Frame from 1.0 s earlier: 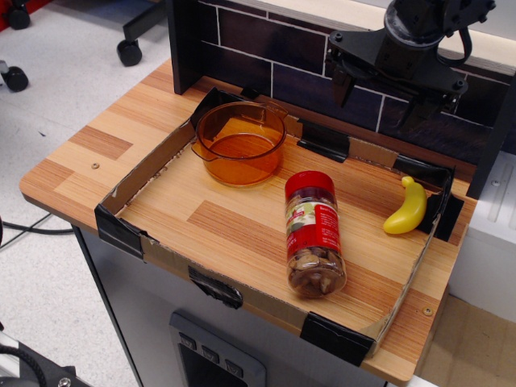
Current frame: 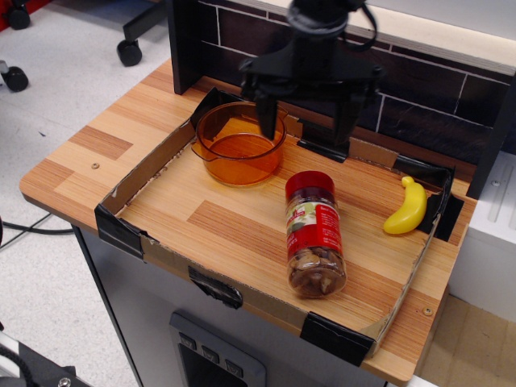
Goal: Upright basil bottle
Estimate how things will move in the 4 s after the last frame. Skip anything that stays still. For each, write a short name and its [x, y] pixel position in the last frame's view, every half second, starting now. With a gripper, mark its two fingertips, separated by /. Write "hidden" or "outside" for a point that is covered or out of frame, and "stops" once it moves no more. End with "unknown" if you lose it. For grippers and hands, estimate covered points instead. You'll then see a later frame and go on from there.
basil bottle with red cap: [314, 235] [314, 235] [314, 235] [314, 235] [317, 233] [313, 211] [318, 161] [308, 163] [303, 171]
black robot gripper: [268, 137]/[341, 141] [274, 161]/[346, 159] [273, 185]/[339, 184] [278, 198]/[342, 199] [283, 201]/[342, 202] [284, 166]/[350, 172] [284, 132]/[356, 136] [279, 111]/[353, 116] [283, 82]/[362, 85]

